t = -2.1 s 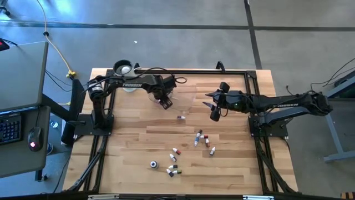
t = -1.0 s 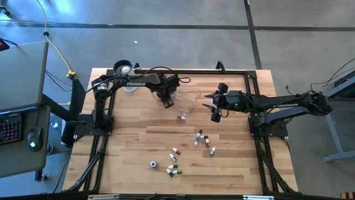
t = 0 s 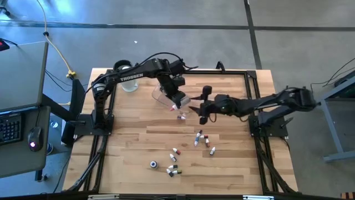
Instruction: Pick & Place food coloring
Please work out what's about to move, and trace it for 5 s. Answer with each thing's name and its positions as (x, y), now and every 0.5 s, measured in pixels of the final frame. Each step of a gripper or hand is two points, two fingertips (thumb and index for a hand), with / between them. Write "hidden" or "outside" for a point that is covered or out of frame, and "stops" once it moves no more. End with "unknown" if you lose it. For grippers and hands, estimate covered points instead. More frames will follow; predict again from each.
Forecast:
large pink-capped food coloring bottle: (180, 104) (181, 104) (181, 104) (182, 105) (183, 106) (184, 103) (185, 99) stops
robot's left gripper: (178, 104)/(180, 105) (177, 104)/(180, 105) (179, 104)/(181, 105) (182, 99)/(184, 101) (186, 94)/(188, 98) (169, 77)/(170, 83) (168, 90)/(168, 97) (173, 100)/(173, 106) (178, 94)/(179, 100) (180, 93)/(180, 101) (181, 92)/(182, 100)
robot's right gripper: (189, 106)/(189, 99) (185, 106)/(186, 99) (185, 106)/(186, 101) (187, 110)/(186, 105) (187, 100)/(189, 96) (191, 96)/(193, 92) (188, 102)/(190, 97) stops

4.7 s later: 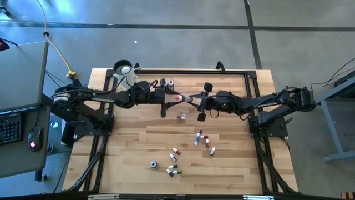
large pink-capped food coloring bottle: (185, 98) (184, 98) (184, 98) (184, 97) (184, 96) (170, 92) (163, 86) (161, 88) stops
robot's left gripper: (181, 94)/(181, 102) (181, 93)/(182, 100) (181, 93)/(182, 100) (181, 95)/(182, 99) (181, 93)/(182, 97) (170, 91)/(172, 94) (160, 90)/(163, 93) (160, 87)/(163, 90) (160, 87)/(164, 91) (163, 82)/(167, 87) (161, 114)/(161, 120)
robot's right gripper: (188, 102)/(189, 97) (188, 102)/(189, 97) (188, 102)/(189, 97) (188, 101)/(189, 96) (188, 101)/(190, 94) (193, 97)/(196, 89) (192, 99)/(195, 90) (192, 100)/(194, 91) (191, 99)/(194, 91) (191, 101)/(194, 92) (187, 110)/(188, 101)

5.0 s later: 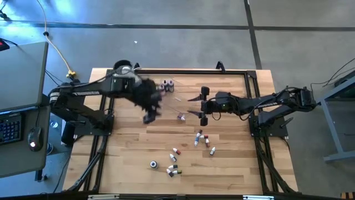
large blue-capped food coloring bottle: (154, 164) (154, 164) (154, 164) (154, 164) (154, 164) (155, 162) (161, 148) (175, 106) (161, 93) (158, 95) (158, 96)
small maroon food coloring bottle: (181, 118) (181, 118) (181, 118) (181, 118) (181, 118) (181, 118) (181, 118) (181, 118) (181, 118) (179, 121) (176, 127)
robot's left gripper: (161, 110)/(162, 116) (156, 155)/(154, 163) (156, 161)/(154, 169) (157, 160)/(155, 168) (156, 160)/(155, 168) (156, 161)/(155, 166) (163, 146)/(163, 150) (176, 102)/(178, 106) (161, 92)/(164, 94) (157, 92)/(161, 95) (157, 92)/(161, 94)

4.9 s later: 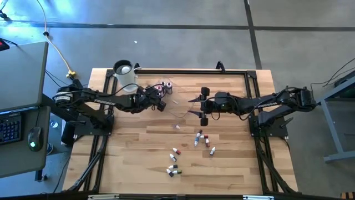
small red food coloring bottle: (204, 137) (204, 137) (204, 137) (204, 137) (204, 137) hidden hidden hidden hidden hidden (187, 125)
small blue food coloring bottle: (196, 141) (196, 141) (196, 141) (196, 141) (196, 141) (193, 142) (189, 144) stops
robot's left gripper: (158, 92)/(162, 95) (158, 86)/(162, 89) (155, 92)/(158, 97) (156, 125)/(156, 131) (160, 127)/(161, 133) stops
robot's right gripper: (188, 110)/(188, 102) (188, 110)/(188, 102) (187, 118)/(187, 110) (198, 137)/(198, 129) (206, 138)/(206, 131) (200, 139)/(200, 134) (194, 141)/(193, 134) (198, 142)/(197, 135) (200, 140)/(200, 133) (199, 139)/(199, 136) (180, 130)/(180, 128)

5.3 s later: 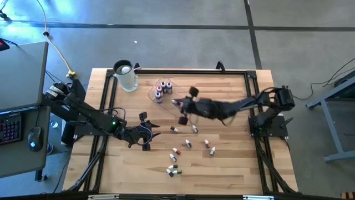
robot's left gripper: (160, 127)/(161, 133) (160, 127)/(161, 133) (160, 127)/(161, 133) (160, 128)/(161, 134) (160, 133)/(160, 138) (160, 133)/(160, 139) (160, 133)/(160, 139) (160, 135)/(160, 141) (154, 154)/(152, 160) (162, 141)/(161, 146) (163, 137)/(162, 143)
robot's right gripper: (173, 102)/(174, 100) (176, 102)/(177, 100) (175, 104)/(176, 99) (176, 114)/(176, 108) (190, 140)/(191, 134) (195, 133)/(197, 128) (195, 132)/(196, 127) (194, 133)/(195, 128) (194, 136)/(195, 131) (196, 129)/(198, 124) (195, 131)/(197, 126)

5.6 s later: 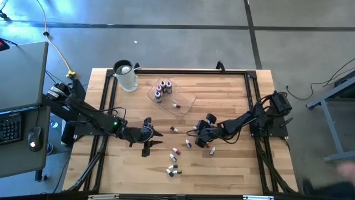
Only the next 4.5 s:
small black food coloring bottle: (197, 128) (184, 116) (182, 105) (180, 96) (180, 96) (180, 96) (180, 96) (180, 96) hidden hidden
hand on the left: (343, 165)/(338, 169) (317, 108)/(311, 113) (296, 72)/(292, 79) (283, 39)/(279, 48) (292, 26)/(290, 33) outside outside outside outside outside
robot's left gripper: (163, 136)/(163, 142) (163, 136)/(163, 142) (165, 139)/(164, 144) (167, 132)/(168, 138) (171, 124)/(171, 131) (174, 124)/(175, 131) (175, 128)/(175, 133) (182, 131)/(182, 133) (187, 106)/(188, 109) (180, 101)/(181, 104)
robot's right gripper: (195, 129)/(196, 127) (182, 116)/(183, 113) (177, 103)/(178, 100) (176, 102)/(178, 97) (185, 112)/(185, 107) (199, 134)/(199, 129) (209, 143)/(210, 139) stops

